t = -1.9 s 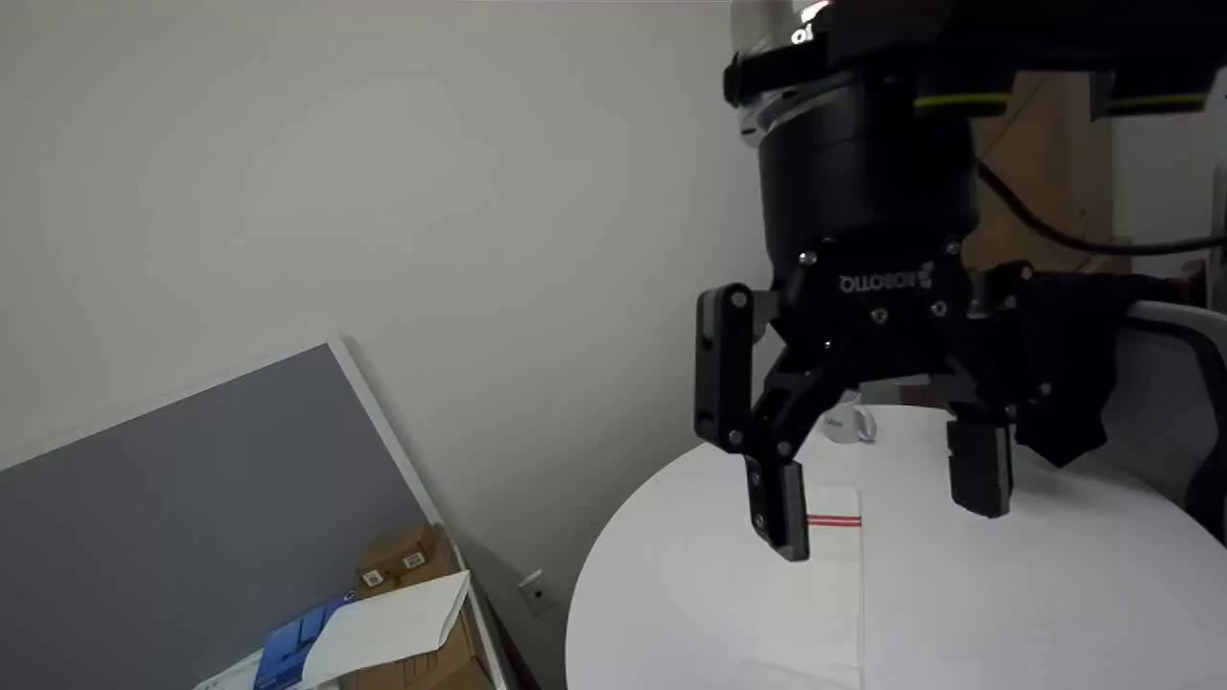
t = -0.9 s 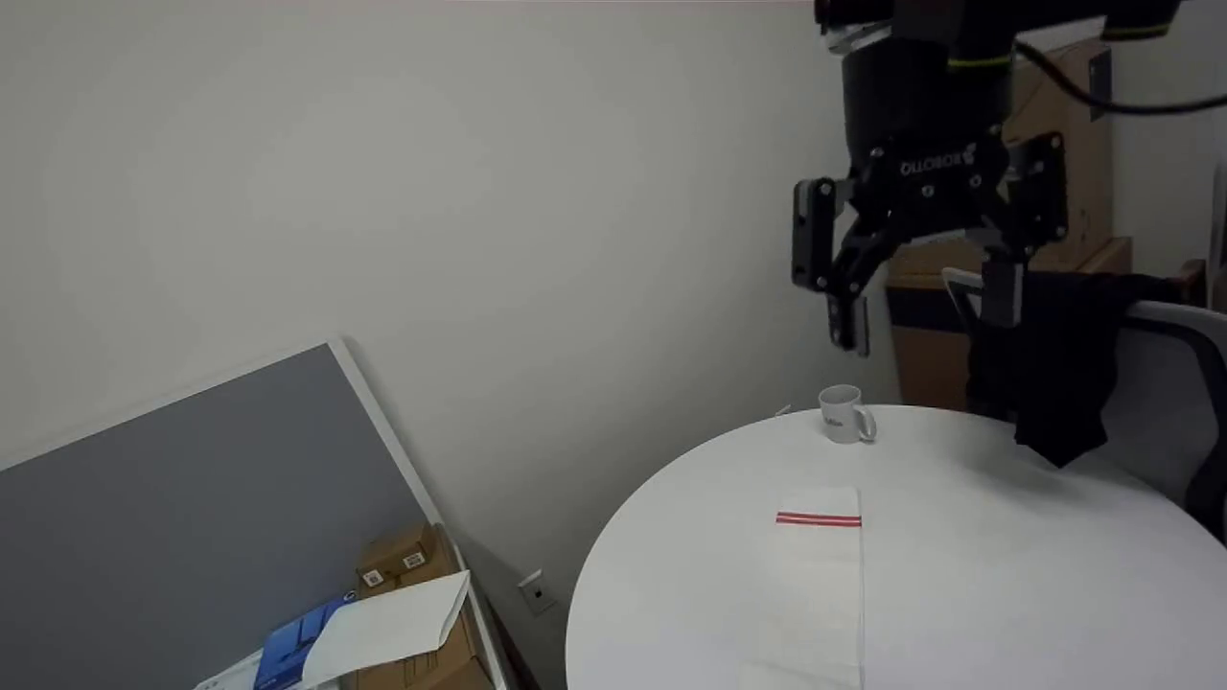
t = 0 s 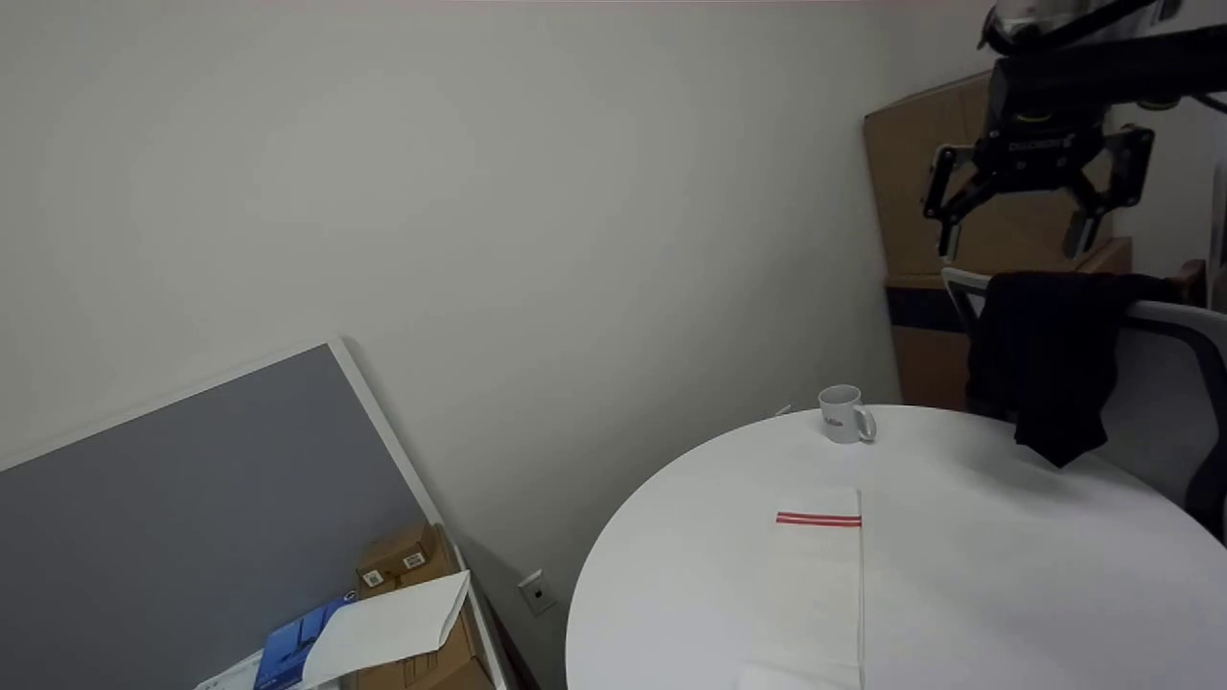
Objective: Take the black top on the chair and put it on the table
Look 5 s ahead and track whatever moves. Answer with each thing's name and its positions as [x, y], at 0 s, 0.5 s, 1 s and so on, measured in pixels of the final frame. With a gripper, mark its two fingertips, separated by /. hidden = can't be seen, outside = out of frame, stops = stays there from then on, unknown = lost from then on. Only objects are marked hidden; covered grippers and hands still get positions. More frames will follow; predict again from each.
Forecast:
black top with white lettering: [1051, 353] [1051, 353] [1051, 353] [1051, 353] [1051, 353] [1051, 353] [1051, 353] [1051, 353] [1051, 353] [1051, 353] [1070, 307]
gripper: [1065, 255]/[951, 261] [1150, 252]/[1031, 250] [1214, 221]/[1095, 212] [1210, 240]/[1119, 211] [1194, 248]/[1127, 213] [1190, 273]/[1132, 234] [1194, 285]/[1149, 253] [1183, 294]/[1154, 273] [1175, 308]/[1141, 283] [1154, 298]/[1151, 296] [1098, 204]/[1094, 201]

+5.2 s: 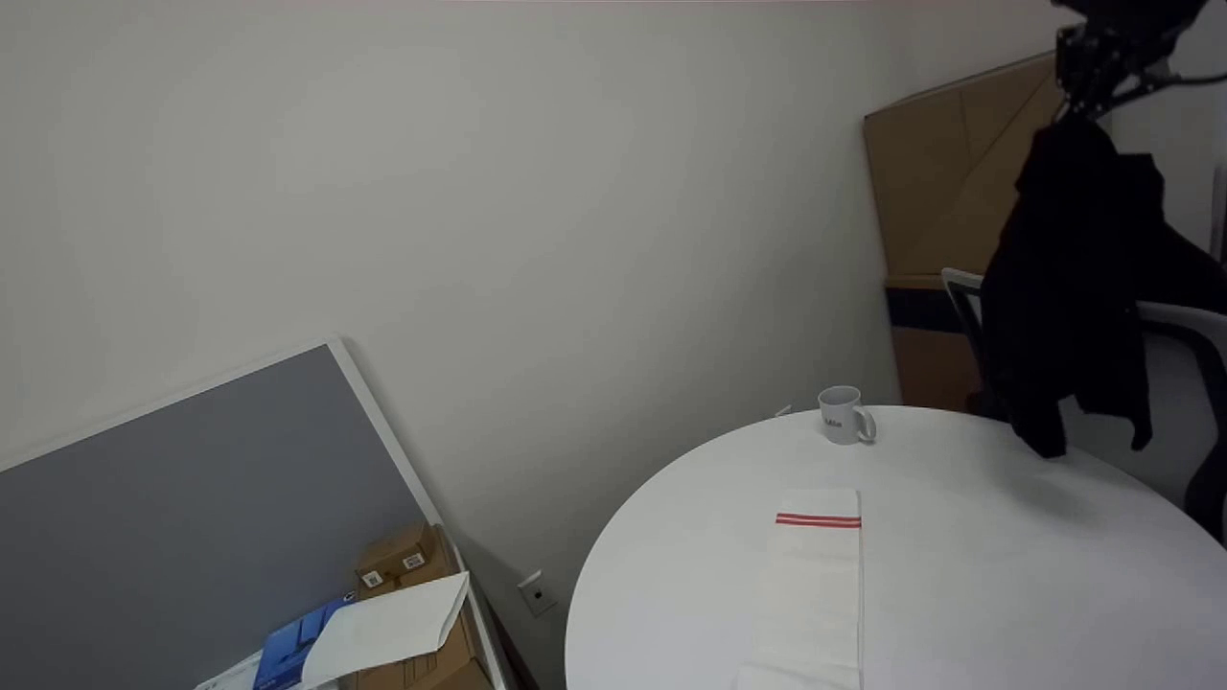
black top with white lettering: [1079, 284] [984, 228] [867, 222] [928, 242] [939, 286] [944, 325] [977, 328] [958, 288] [984, 268] [1013, 344] [857, 439]
gripper: [1065, 136]/[1061, 133] outside outside outside [880, 31]/[873, 29] [925, 99]/[918, 98] [931, 99]/[923, 98] [914, 25]/[907, 24] outside [886, 46]/[881, 45] [799, 169]/[793, 169]

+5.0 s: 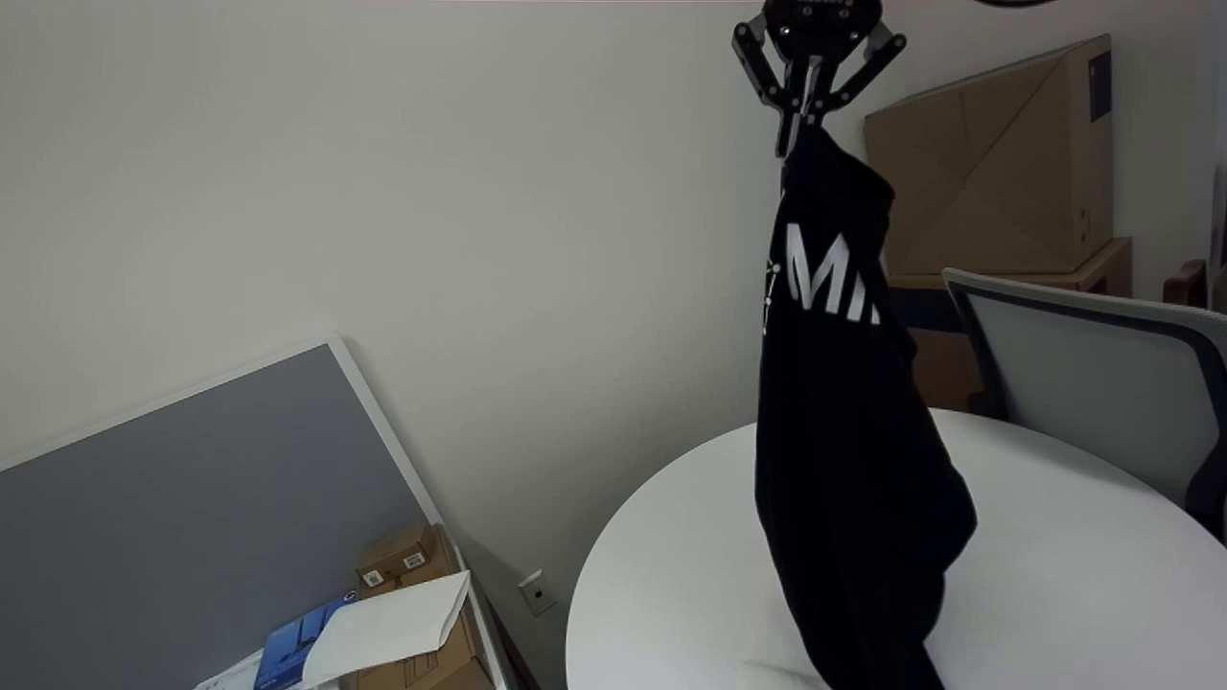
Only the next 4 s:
black top with white lettering: [857, 439] [909, 467] [960, 495] [1008, 524] [1006, 559] [1005, 583] stops
gripper: [799, 169]/[793, 169] [881, 267]/[875, 267] [964, 282]/[956, 282] [1022, 263]/[1013, 264] [1022, 155]/[976, 157] [993, 121]/[903, 118] [931, 163]/[837, 135] [1031, 277]/[893, 257] [1132, 305]/[982, 330]

